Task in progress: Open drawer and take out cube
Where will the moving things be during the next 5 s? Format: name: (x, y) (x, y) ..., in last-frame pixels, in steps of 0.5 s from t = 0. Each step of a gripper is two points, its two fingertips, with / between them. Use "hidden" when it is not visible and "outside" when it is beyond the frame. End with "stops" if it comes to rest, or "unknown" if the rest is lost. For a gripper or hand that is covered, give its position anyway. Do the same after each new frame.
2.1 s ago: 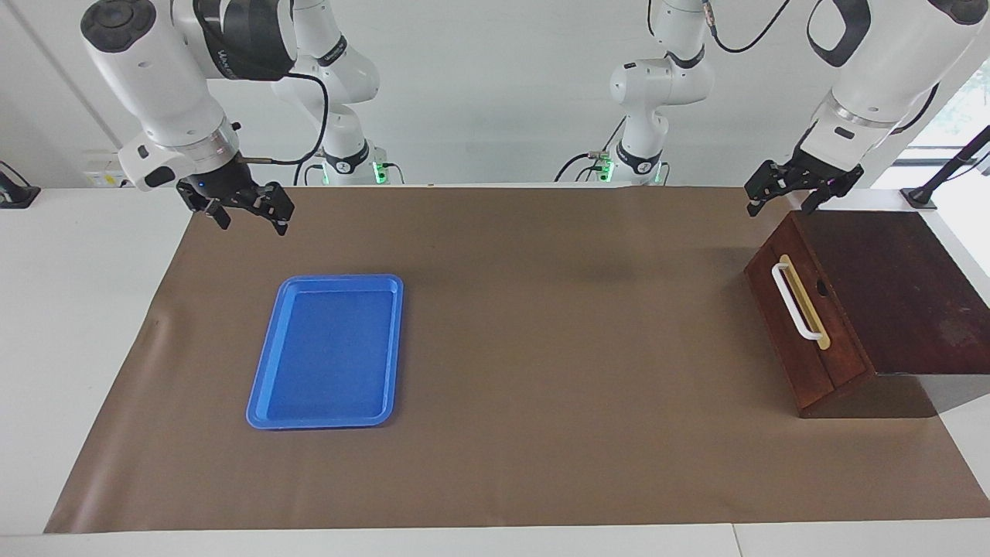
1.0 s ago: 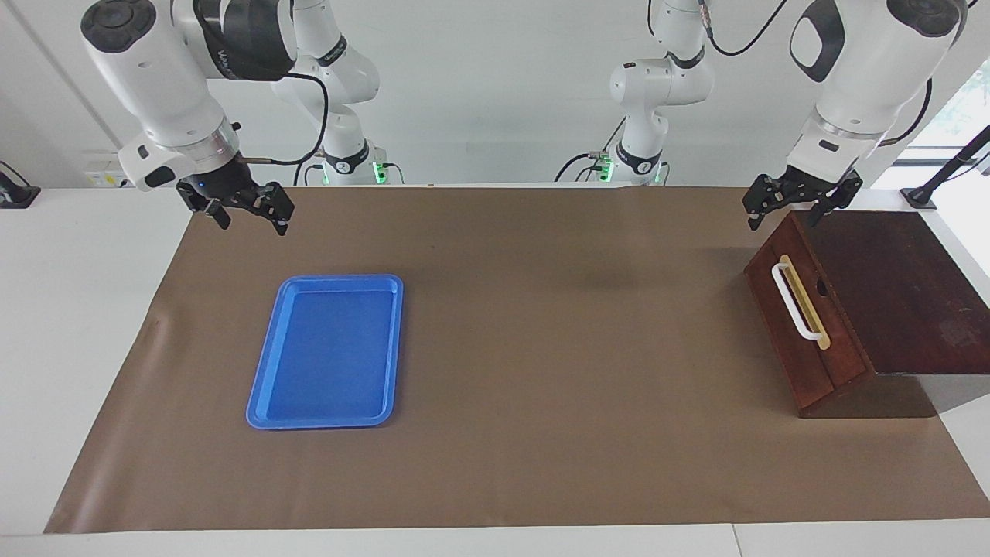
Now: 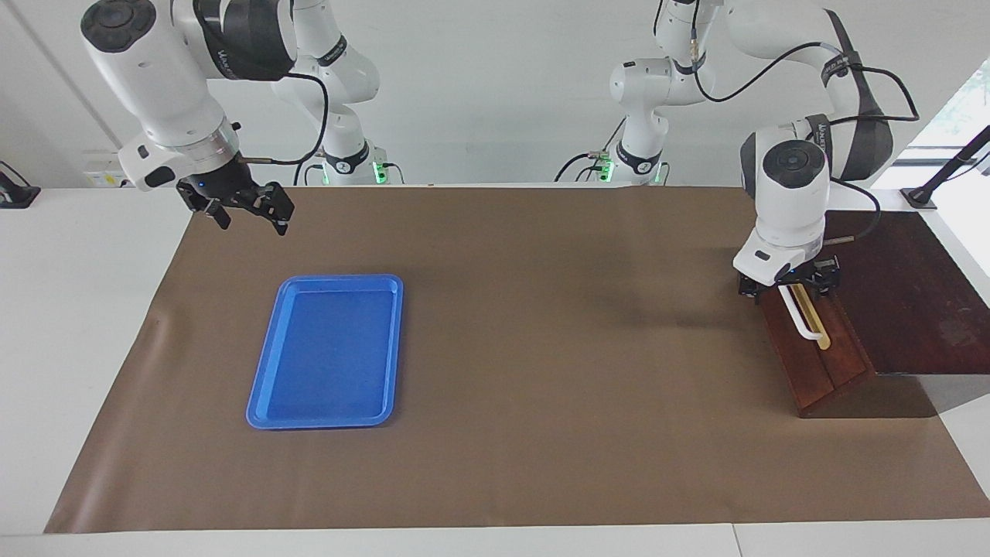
wooden drawer with white handle: (848, 313) (848, 313) (848, 313) (845, 313) (827, 312) (797, 310) (788, 309) stops
robot's left gripper: (764, 302)/(817, 297) (758, 305)/(810, 301) (754, 309)/(806, 306) (744, 319)/(794, 315) (691, 325)/(739, 318) (671, 324)/(718, 317) (664, 324)/(710, 316) (666, 318)/(713, 306) (750, 300)/(780, 273) (813, 298)/(800, 259) (804, 295)/(782, 258)
robot's right gripper: (228, 225)/(281, 231) (228, 225)/(281, 231) (228, 225)/(281, 231) (228, 225)/(281, 231) (228, 225)/(281, 231) (228, 225)/(281, 231) (228, 225)/(281, 231) (228, 225)/(281, 231) (228, 225)/(281, 231) (213, 223)/(265, 231) (203, 217)/(253, 227)

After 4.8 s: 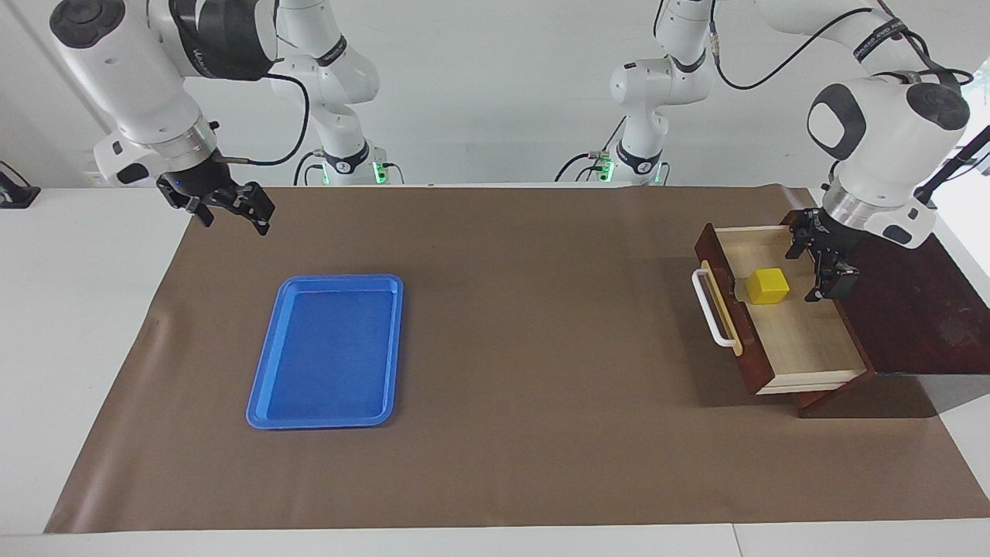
yellow cube: (767, 286) (767, 286) (768, 284) (773, 274) (740, 267) (665, 266) (609, 277) (597, 289) (591, 291) stops
robot's left gripper: (805, 295)/(784, 257) (801, 303)/(776, 268) (784, 305)/(766, 279) (797, 295)/(781, 274) (728, 282)/(712, 259) (655, 278)/(640, 257) (630, 292)/(614, 271) (619, 307)/(603, 286) (609, 305)/(594, 284) stops
robot's right gripper: (209, 219)/(261, 228) (253, 228)/(281, 254) (384, 257)/(389, 298) (467, 268)/(470, 310) (497, 278)/(509, 317) (513, 270)/(527, 308) (512, 274)/(525, 313) (514, 276)/(527, 315) (521, 272)/(534, 311) (526, 279)/(544, 318) (545, 290)/(566, 325)

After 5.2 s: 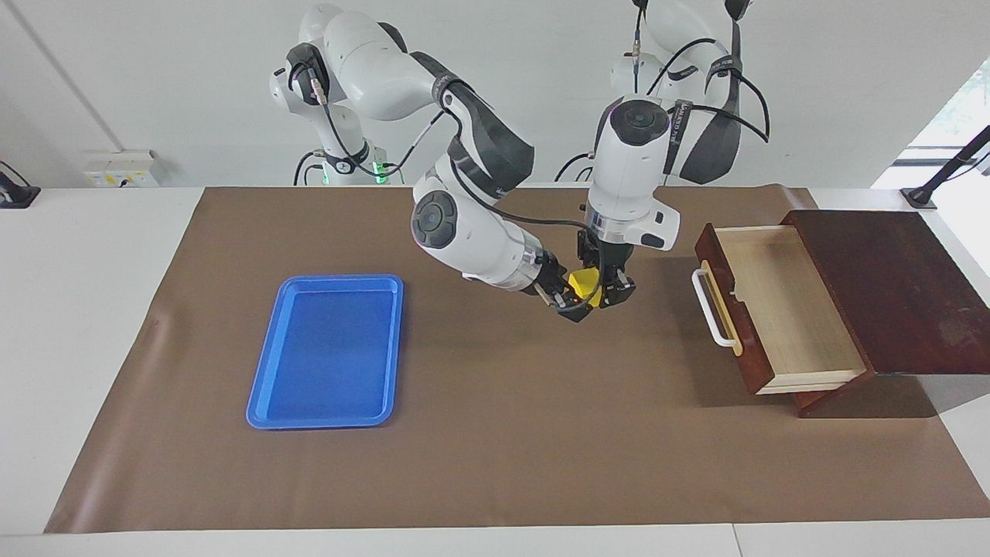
wooden drawer with white handle: (787, 309) (787, 309) (787, 309) (787, 309) (787, 309) (796, 309) (824, 309) (846, 312) stops
yellow cube: (586, 288) (586, 287) (587, 287) (589, 289) (559, 310) (456, 356) (336, 376) (327, 354) (331, 343) stops
robot's left gripper: (605, 305)/(591, 284) (605, 305)/(591, 283) (606, 304)/(592, 283) (614, 309)/(590, 274) (672, 320)/(649, 281) (736, 328)/(712, 288) (782, 326)/(760, 286) (830, 321)/(805, 282) (828, 313)/(815, 273) (783, 244)/(804, 215) (743, 219)/(788, 209)
robot's right gripper: (563, 276)/(586, 310) (567, 272)/(591, 306) (576, 283)/(590, 304) (578, 282)/(592, 303) (564, 299)/(576, 321) (426, 357)/(427, 386) (336, 362)/(330, 391) (327, 342)/(322, 366) (331, 334)/(328, 357) (333, 325)/(327, 361) (334, 308)/(330, 346)

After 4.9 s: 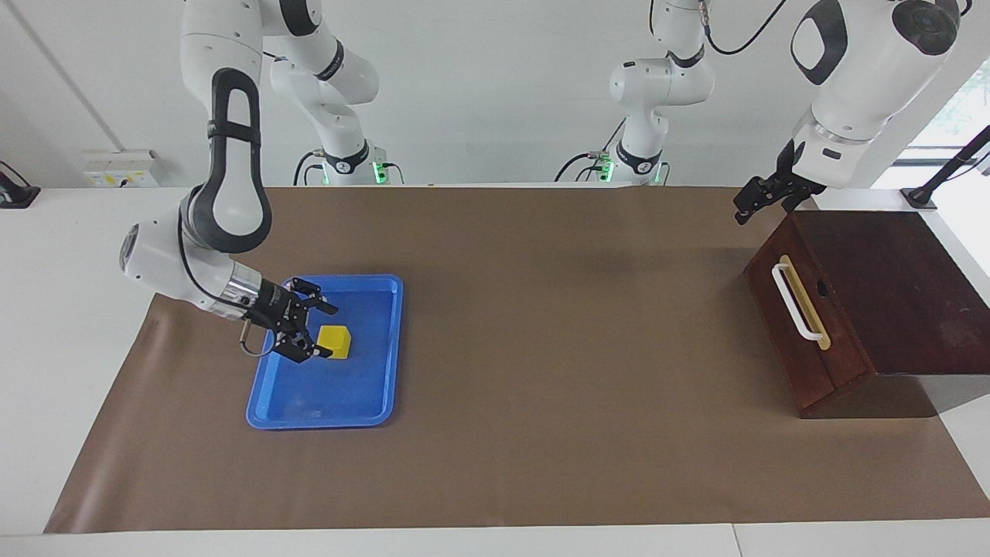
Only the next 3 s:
robot's right gripper: (335, 314)/(330, 354) (305, 255)/(313, 289) (234, 197)/(271, 216) (225, 197)/(276, 201) (224, 209)/(279, 207) stops

